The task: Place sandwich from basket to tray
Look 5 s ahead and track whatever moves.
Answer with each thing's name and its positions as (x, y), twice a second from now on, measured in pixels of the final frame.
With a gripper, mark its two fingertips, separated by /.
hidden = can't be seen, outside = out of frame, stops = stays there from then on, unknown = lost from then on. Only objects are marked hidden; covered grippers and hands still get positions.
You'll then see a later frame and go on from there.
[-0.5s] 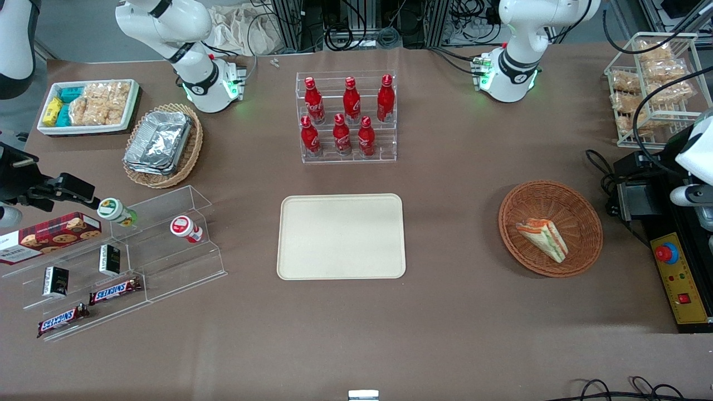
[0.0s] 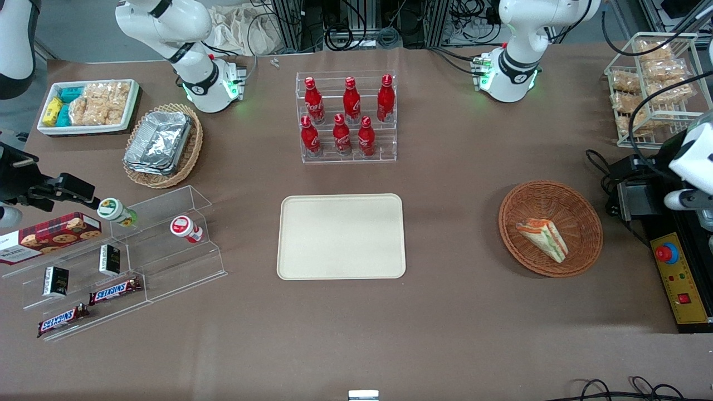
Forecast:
wrapped triangular sandwich: (544, 238) (544, 238) (544, 238) (544, 238) (544, 238) (558, 223) (574, 205) (567, 195) (504, 205) (446, 217) (420, 224)
right gripper: (651, 186)/(651, 202) (613, 198)/(611, 211) (575, 210)/(571, 220) (557, 220)/(551, 230) (551, 229)/(542, 239) (566, 216)/(556, 226) (584, 198)/(575, 209) (578, 191)/(568, 200) (513, 209)/(499, 211) (454, 224)/(438, 224) (428, 232)/(412, 232)

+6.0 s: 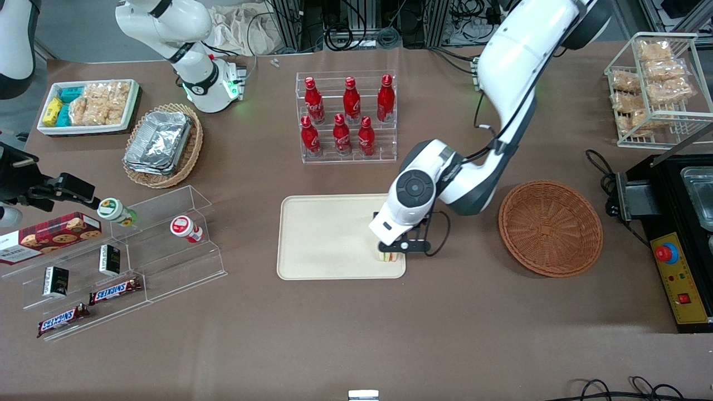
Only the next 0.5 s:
right gripper: (394, 244)/(379, 244) (496, 227)/(474, 227)

